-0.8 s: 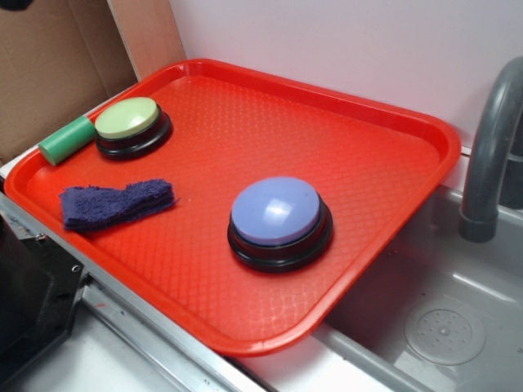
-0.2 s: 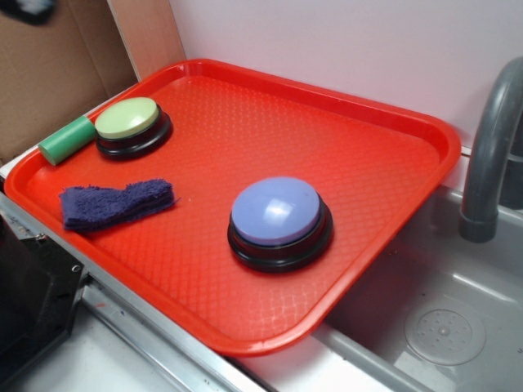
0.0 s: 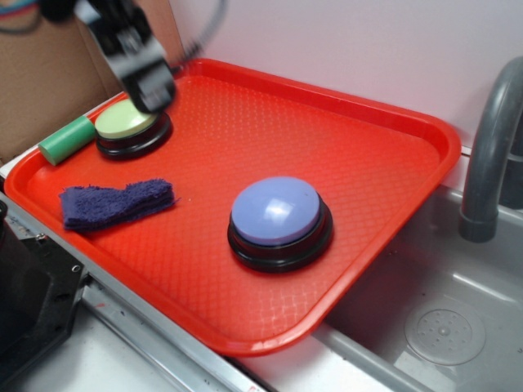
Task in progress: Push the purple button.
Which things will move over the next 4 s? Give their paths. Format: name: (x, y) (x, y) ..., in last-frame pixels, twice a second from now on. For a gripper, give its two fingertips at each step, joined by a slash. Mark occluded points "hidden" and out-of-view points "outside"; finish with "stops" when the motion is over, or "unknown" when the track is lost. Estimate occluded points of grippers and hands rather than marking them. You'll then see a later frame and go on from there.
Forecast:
robot's right gripper: (133, 62)/(163, 101) (205, 136)/(229, 183) (205, 136)/(229, 182) (252, 197)/(270, 244) (254, 190)/(277, 238) (216, 134)/(244, 180) (200, 129)/(230, 172) (186, 110)/(215, 150) (174, 105)/(202, 146)

